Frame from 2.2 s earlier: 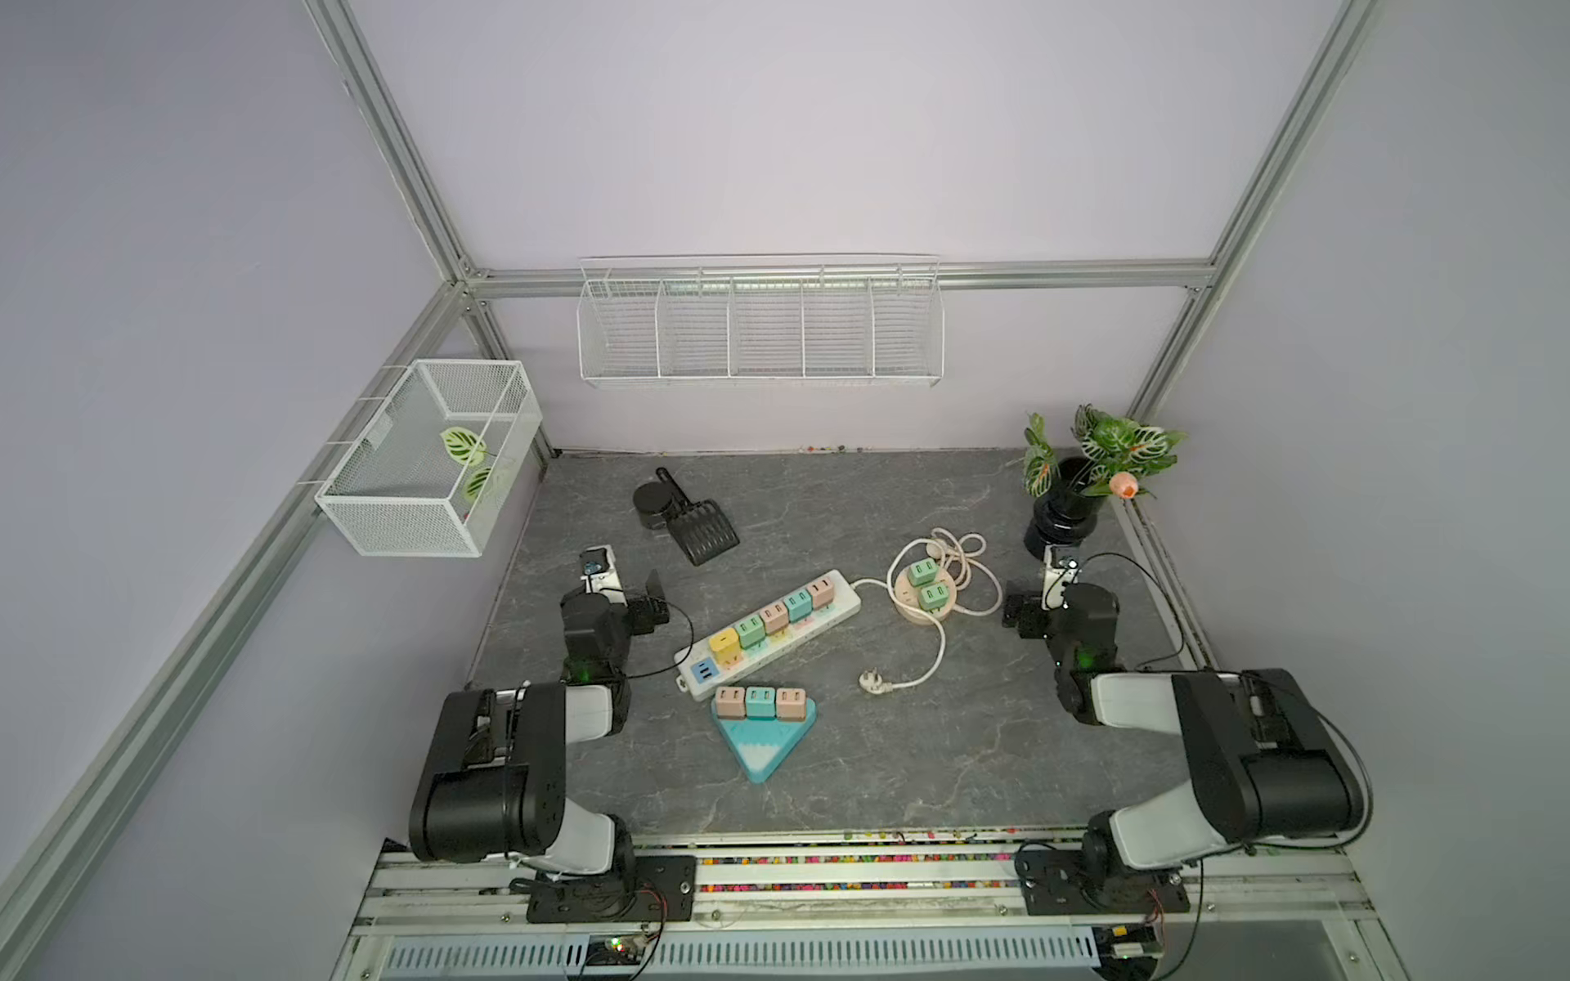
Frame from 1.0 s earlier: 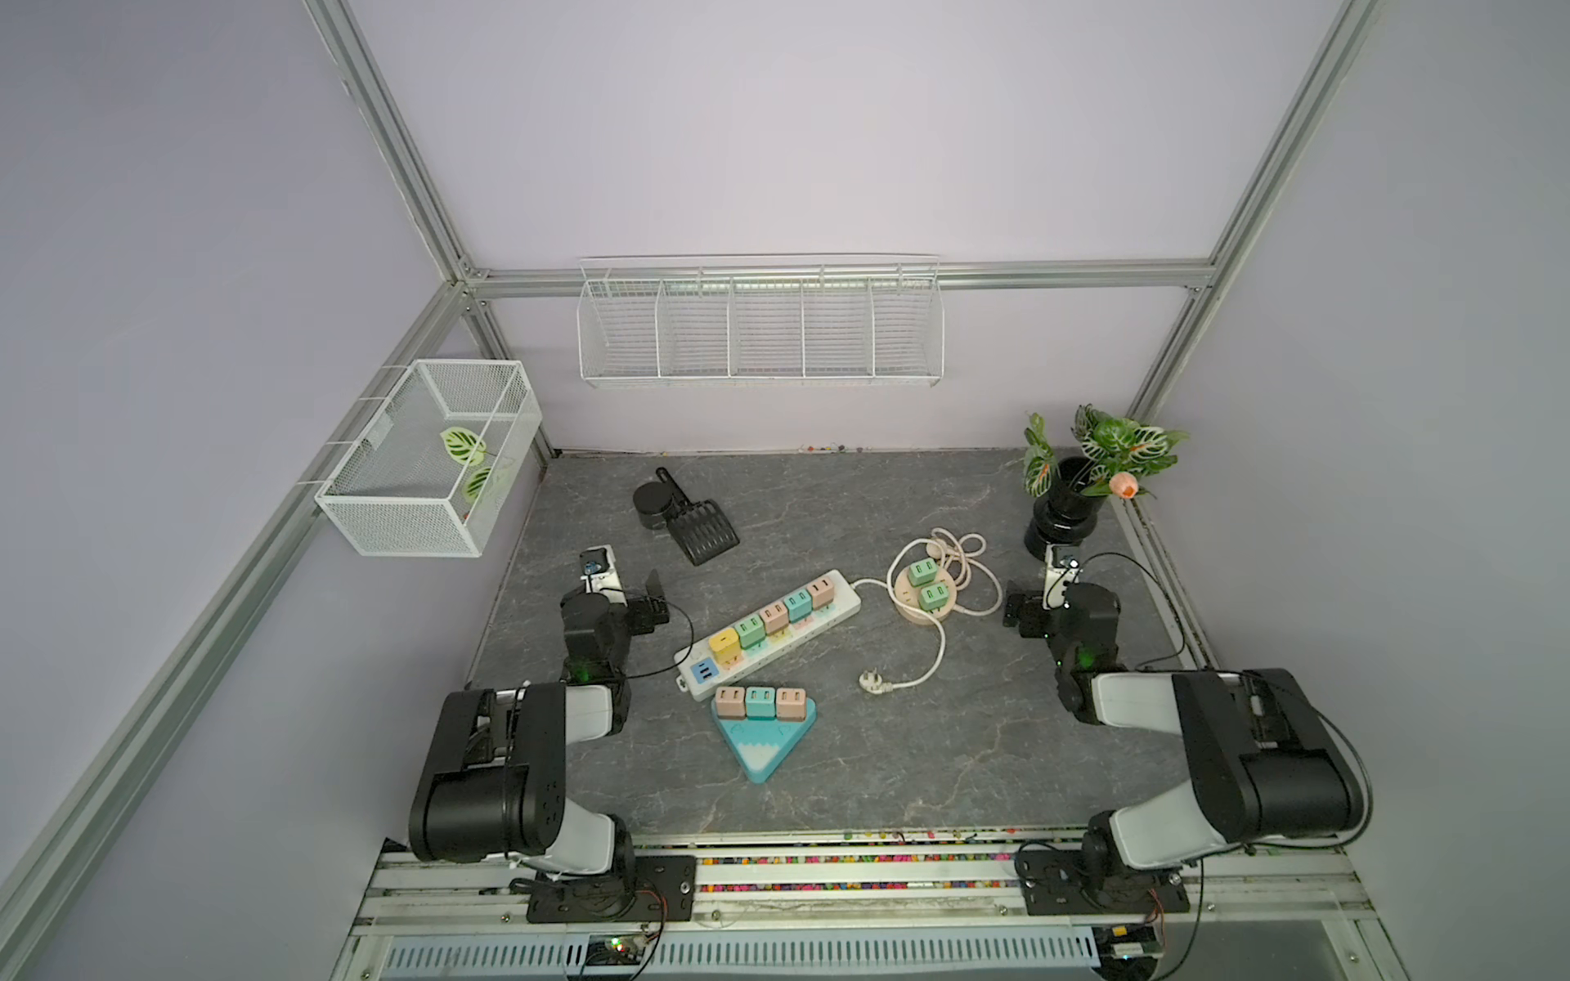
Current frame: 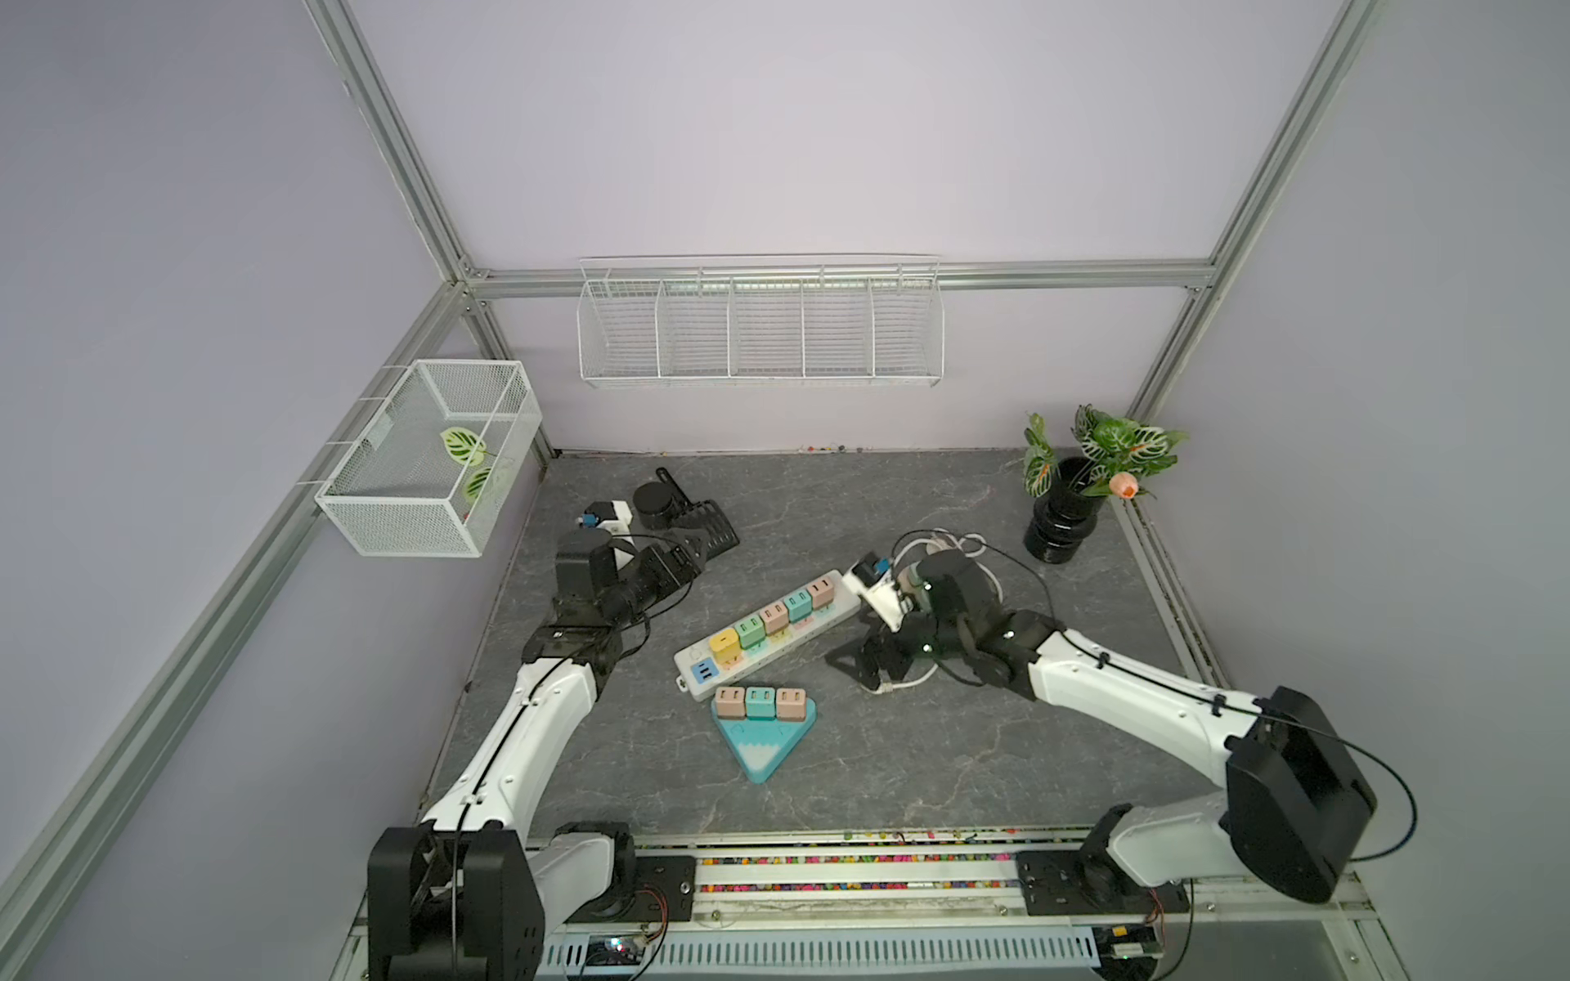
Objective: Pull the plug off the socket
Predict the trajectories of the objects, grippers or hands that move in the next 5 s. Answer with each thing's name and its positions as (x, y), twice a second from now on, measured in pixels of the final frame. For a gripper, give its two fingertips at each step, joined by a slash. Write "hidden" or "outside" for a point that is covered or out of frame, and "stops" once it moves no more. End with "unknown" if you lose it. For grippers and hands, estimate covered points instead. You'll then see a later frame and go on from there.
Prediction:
teal triangular socket: (763, 738) (763, 738) (763, 738) (783, 728) (811, 710) (811, 708) (809, 707) (807, 704) (814, 704) stops
pink cube plug: (790, 704) (790, 704) (790, 704) (815, 702) (847, 696) (846, 696) (842, 695) (839, 692) (848, 691) (857, 687) (860, 689)
teal cube plug: (761, 701) (761, 701) (761, 701) (788, 692) (824, 677) (822, 676) (819, 675) (819, 672) (829, 674) (837, 669) (844, 668)
pink cube plug: (729, 701) (729, 701) (729, 701) (758, 684) (799, 662) (799, 659) (798, 657) (800, 653) (809, 653) (818, 649) (827, 647)
left gripper: (706, 557)/(692, 540) (692, 594)/(667, 571) (689, 616)/(662, 596) (713, 653)/(684, 644) (766, 690)/(742, 676) (789, 695)/(773, 674) (793, 694)/(781, 672) (794, 694)/(784, 672) (797, 692)/(785, 671) (792, 691)/(780, 671) (784, 695)/(768, 675)
right gripper: (856, 684)/(824, 657) (812, 721)/(788, 709) (801, 719)/(778, 709) (819, 719)/(812, 697) (846, 711)/(853, 688) (841, 709)/(855, 687) (836, 707)/(852, 685) (832, 704)/(849, 682) (840, 703)/(858, 681) (848, 699)/(866, 678) (850, 699)/(871, 681)

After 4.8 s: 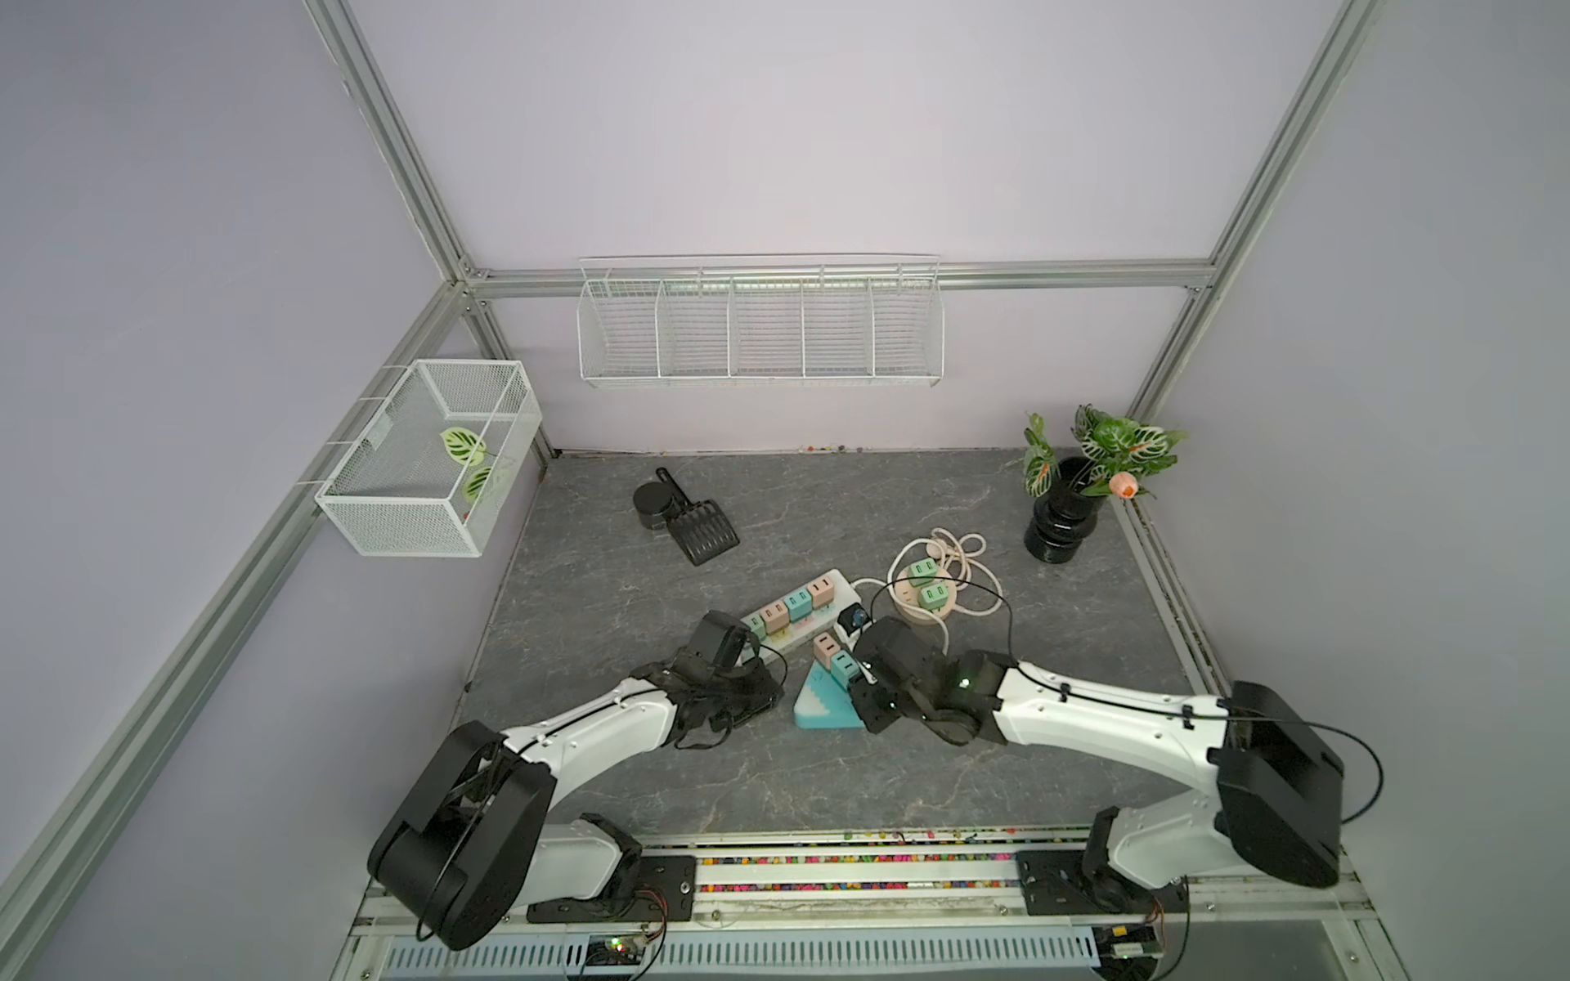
teal triangular socket: (824, 699) (822, 697) (817, 697) (810, 695) (805, 692) (803, 689) (794, 688) (780, 697) stops
pink cube plug: (861, 687) (859, 692) (850, 694) (842, 694) (836, 692) (839, 687) (866, 681) (999, 690) (1019, 697) stops
teal cube plug: (844, 667) (844, 669) (835, 670) (827, 670) (822, 667) (822, 664) (811, 662) (796, 674) stops
pink cube plug: (827, 647) (827, 647) (820, 647) (812, 647) (807, 645) (811, 639) (802, 638) (788, 650) stops
left gripper: (785, 694)/(773, 672) (783, 696)/(761, 679) (796, 708)/(771, 691) (789, 700)/(769, 683) (785, 687)/(768, 674) (783, 681)/(766, 669) (771, 678)/(753, 665) (750, 683)/(729, 667) (744, 681)/(714, 667) (736, 685)/(702, 673) (737, 685)/(701, 676)
right gripper: (851, 699)/(871, 679) (848, 699)/(871, 685) (840, 697)/(864, 687) (832, 697)/(857, 687) (827, 694)/(851, 684) (829, 690)/(853, 680) (856, 685)/(876, 673) (1001, 701)/(1003, 676) (1047, 692)/(1029, 659) (1018, 685)/(992, 646) (854, 688)/(841, 651)

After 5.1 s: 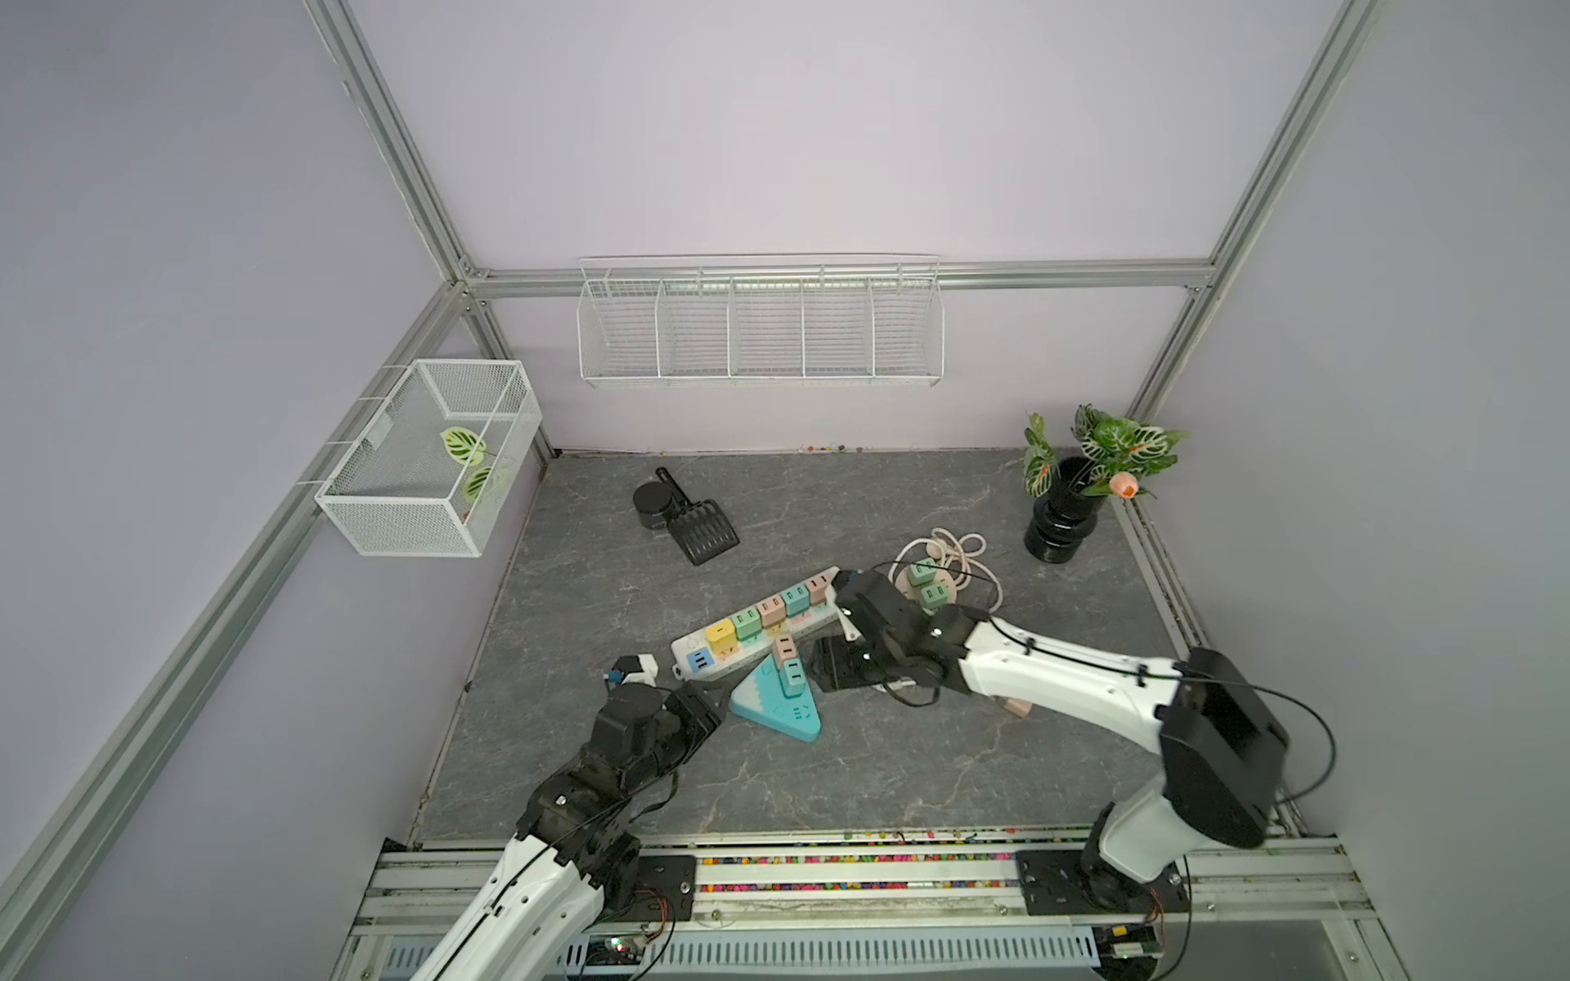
teal cube plug: (792, 677) (792, 677) hidden hidden hidden hidden hidden hidden (883, 682) (971, 714) (987, 723)
left gripper: (738, 684)/(702, 677) (734, 694)/(697, 684) (743, 697)/(709, 687) (756, 701)/(734, 687) (763, 687)/(746, 674) (769, 684)/(752, 673) (773, 681)/(756, 671) (773, 679)/(756, 670) (760, 684)/(743, 670) (750, 672)/(719, 664) (744, 670)/(708, 664)
right gripper: (817, 689)/(807, 652) (785, 674)/(800, 657) (780, 689)/(809, 679) (782, 687)/(809, 677) (782, 679)/(809, 672) (790, 679)/(816, 670) (794, 679)/(819, 669) (792, 677)/(817, 667) (877, 694)/(878, 667) (980, 726)/(965, 701) (1011, 737)/(990, 707)

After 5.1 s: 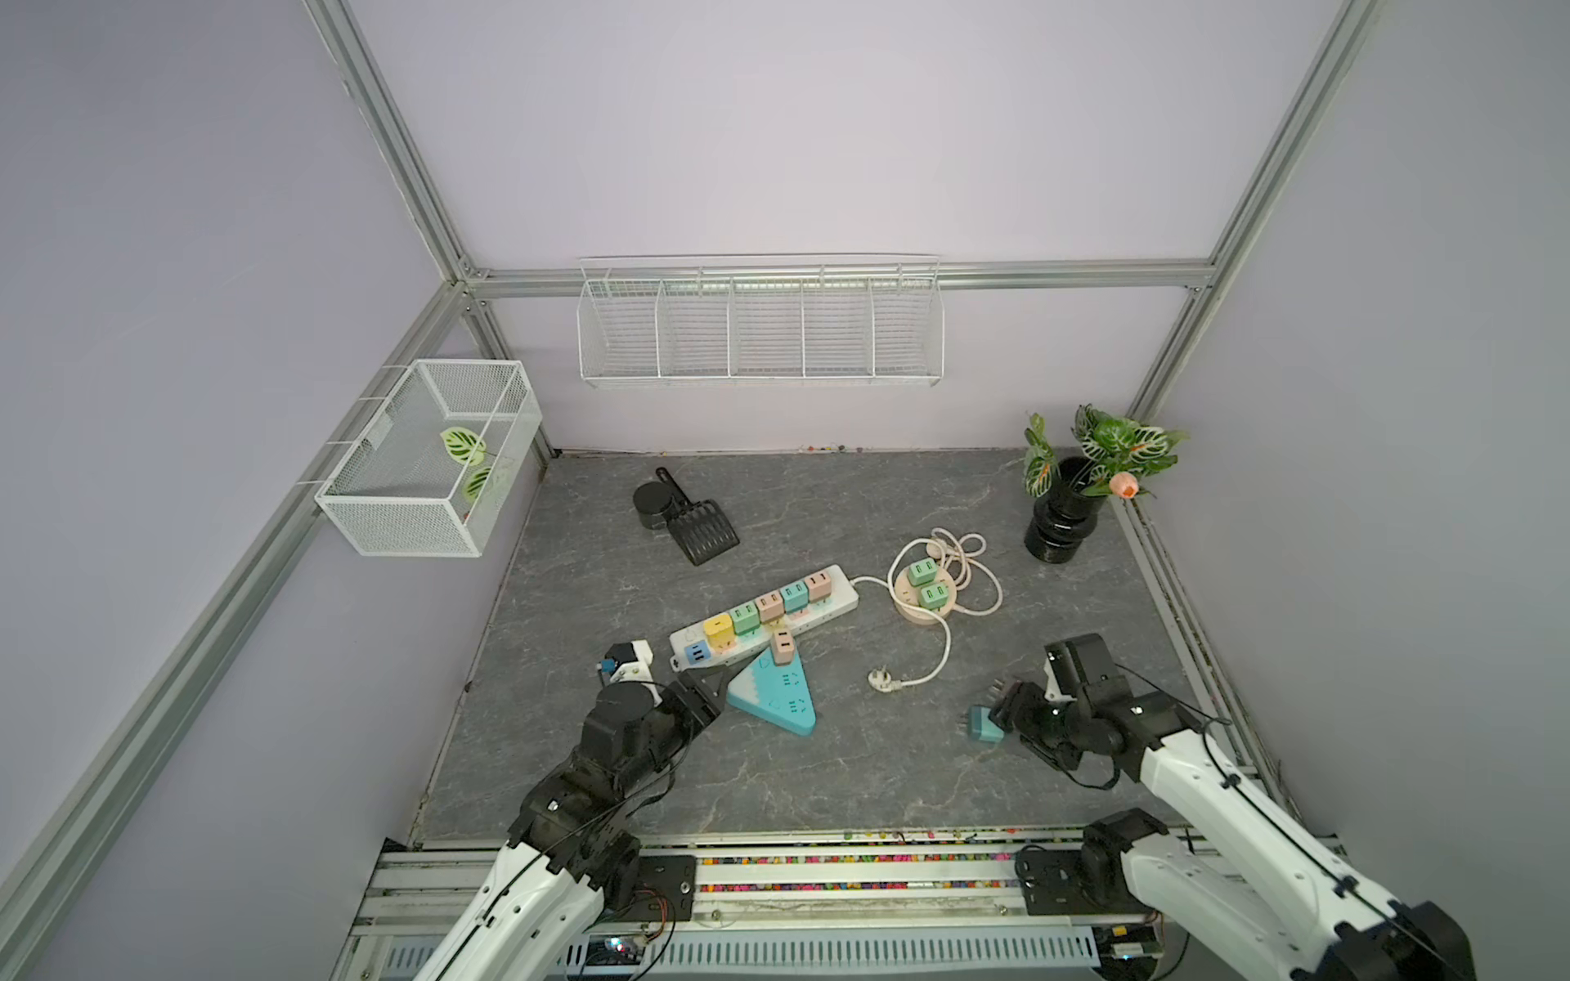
teal triangular socket: (775, 689) (775, 689) (775, 689) (775, 689) (775, 689) (792, 688) (804, 686) stops
pink cube plug: (782, 647) (782, 647) (782, 647) (782, 647) (782, 647) (796, 646) (807, 645) (815, 643) (822, 644) stops
left gripper: (743, 670)/(706, 665) (734, 679)/(697, 674) (741, 687)/(706, 679) (741, 689)/(706, 682) (741, 689)/(706, 682) (761, 680)/(736, 669) (780, 674)/(763, 659) (788, 671)/(772, 656) stops
right gripper: (1013, 738)/(991, 706) (998, 706)/(974, 667) (839, 684)/(817, 655) (778, 652)/(805, 643) (770, 652)/(800, 645) (782, 651)/(811, 644) (792, 650)/(821, 642) (798, 648)/(829, 641) (805, 648)/(837, 641) (810, 647)/(842, 640) (825, 664)/(847, 650)

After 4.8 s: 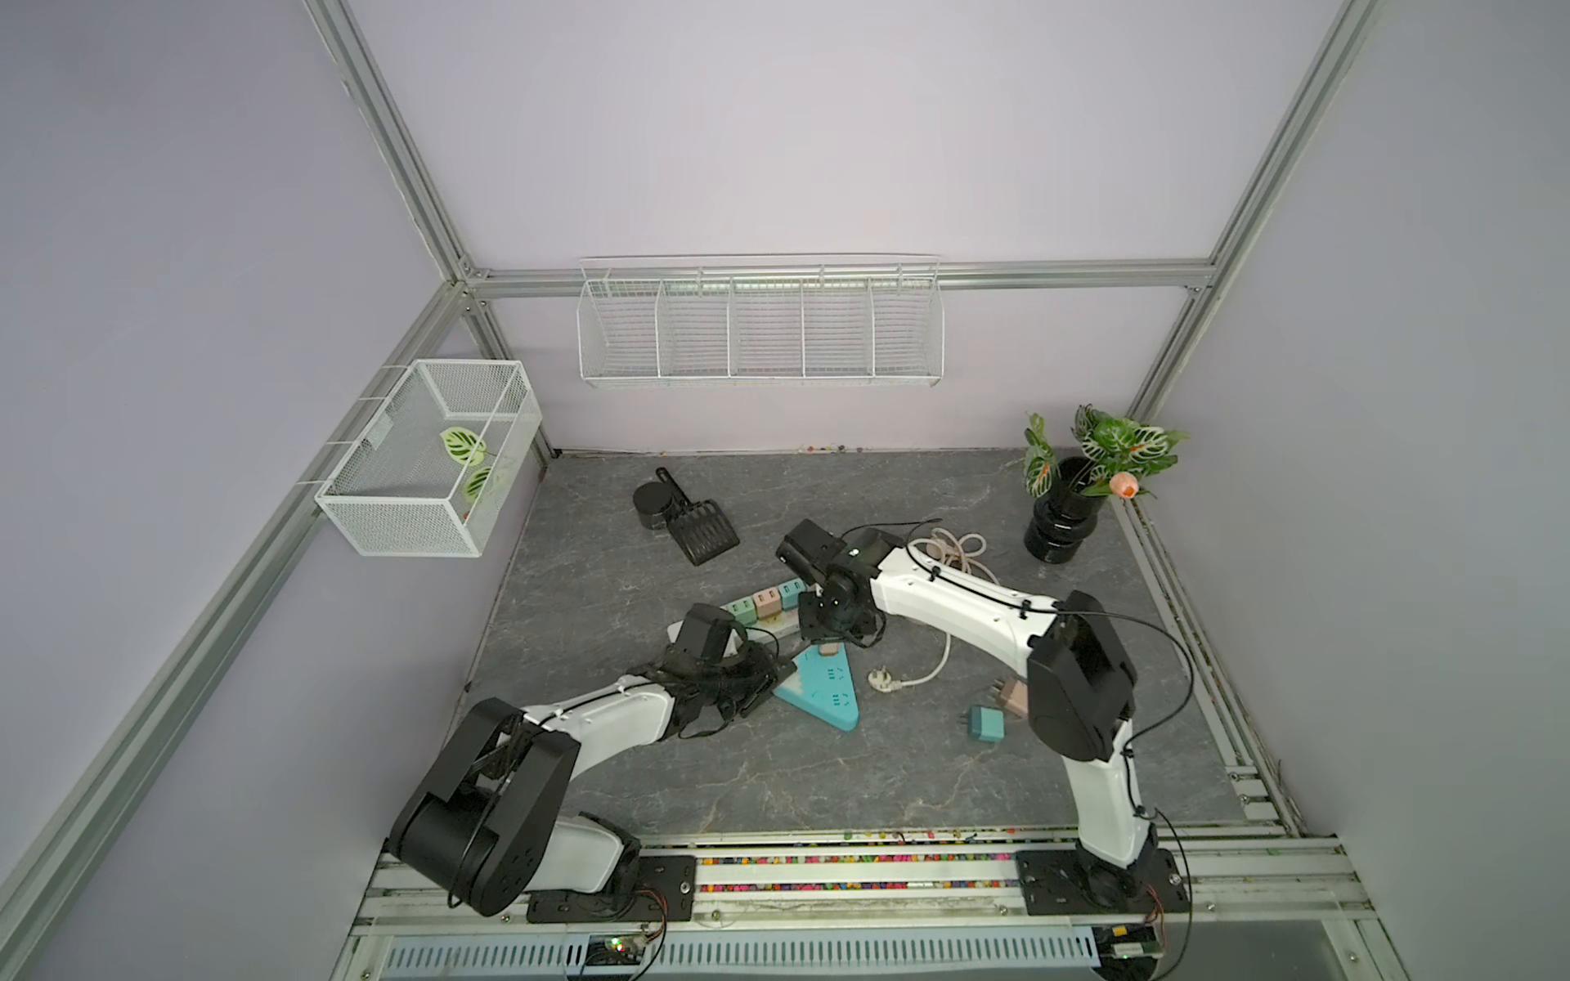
teal triangular socket: (819, 684) (807, 684) (802, 684) (802, 684) (802, 684) (802, 684) (802, 684) (807, 687) (874, 703) (912, 706) (918, 706)
pink cube plug: (829, 640) hidden (917, 731) (927, 731) (927, 731) (927, 731) (927, 731) (927, 731) (946, 737) (978, 748) (984, 752)
left gripper: (800, 667)/(782, 652) (788, 665)/(773, 650) (764, 653)/(736, 645) (744, 665)/(714, 662) (751, 665)/(719, 659) (768, 665)/(740, 655) (785, 651)/(770, 635) (797, 670)/(782, 657) (859, 693)/(843, 679) (865, 671)/(851, 655) (819, 637)/(808, 614)
right gripper: (812, 643)/(844, 635) (844, 697)/(851, 672) (928, 738)/(905, 720) (944, 734)/(920, 713) (955, 710)/(932, 683) (958, 685)/(929, 643) (949, 671)/(922, 629) (966, 665)/(942, 620) (973, 668)/(946, 625) (971, 666)/(944, 624) (962, 659)/(935, 617)

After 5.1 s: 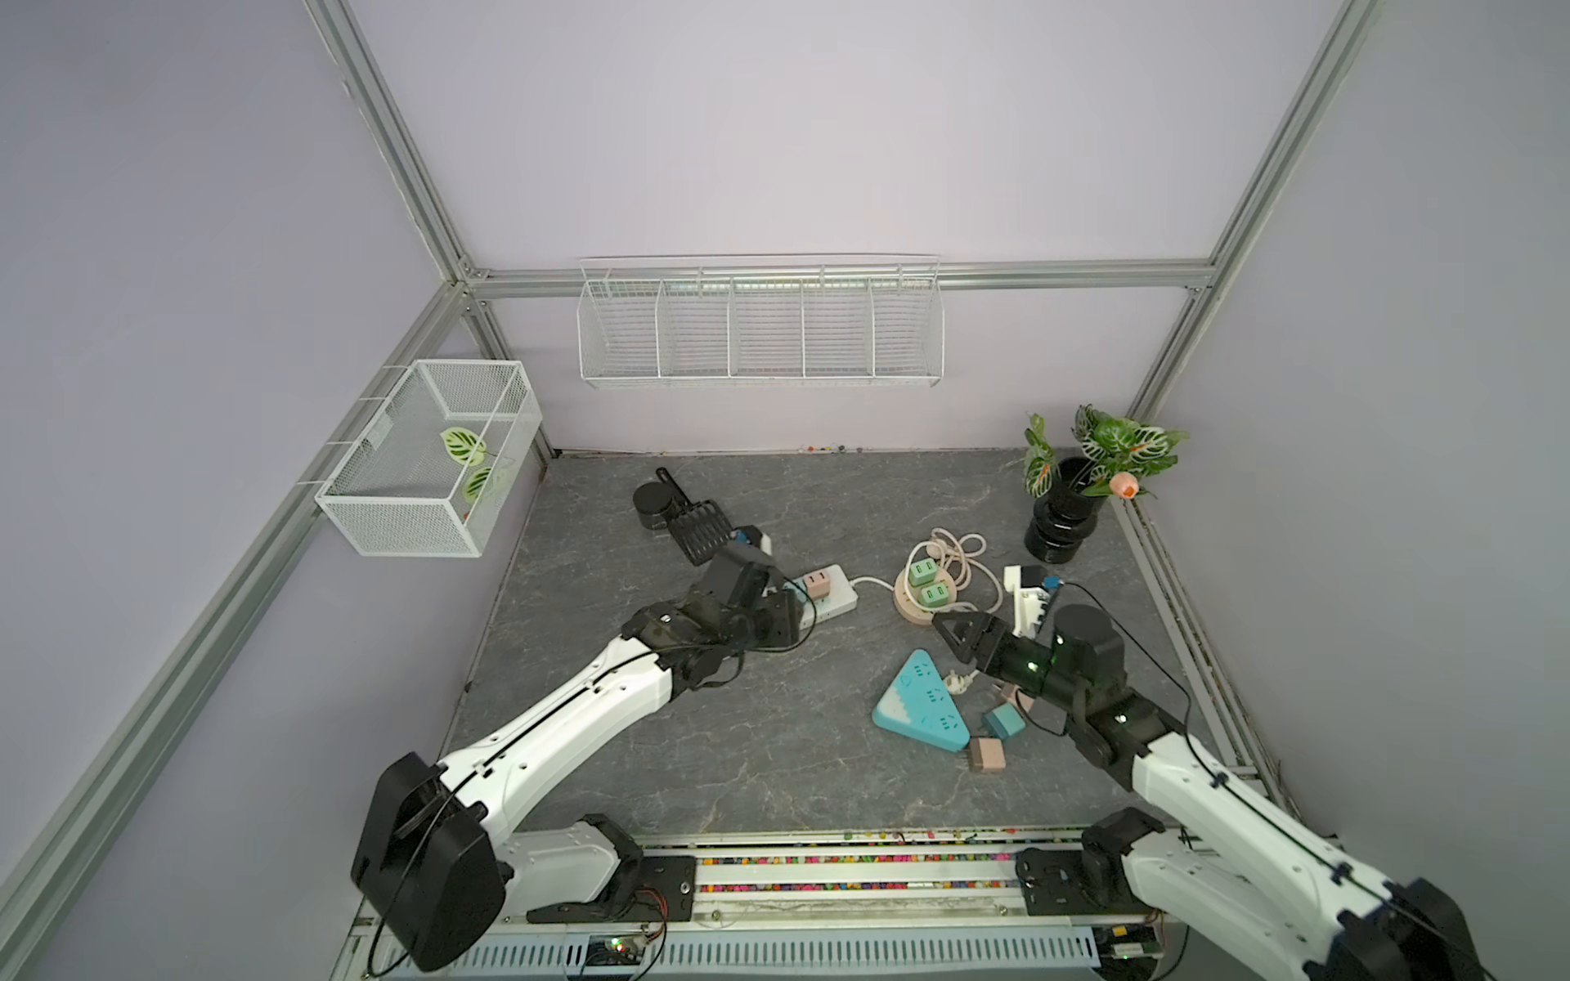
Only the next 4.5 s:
white power strip with colourful plugs: (763, 618) (763, 618) (762, 619) (770, 635) (813, 671) (832, 677) stops
left gripper: (807, 628)/(797, 603) (745, 627)/(735, 605) (748, 631)/(734, 609) (776, 636)/(754, 619) (827, 671)/(800, 661) (818, 661)/(796, 652) (792, 655)/(768, 646) (791, 686)/(771, 670) (801, 708)/(789, 688) (813, 711)/(803, 692)
right gripper: (959, 657)/(932, 616) (886, 641)/(852, 612) (906, 645)/(874, 614) (930, 646)/(897, 612) (930, 652)/(898, 620) (889, 636)/(869, 611) (834, 651)/(846, 635) (813, 697)/(846, 691) stops

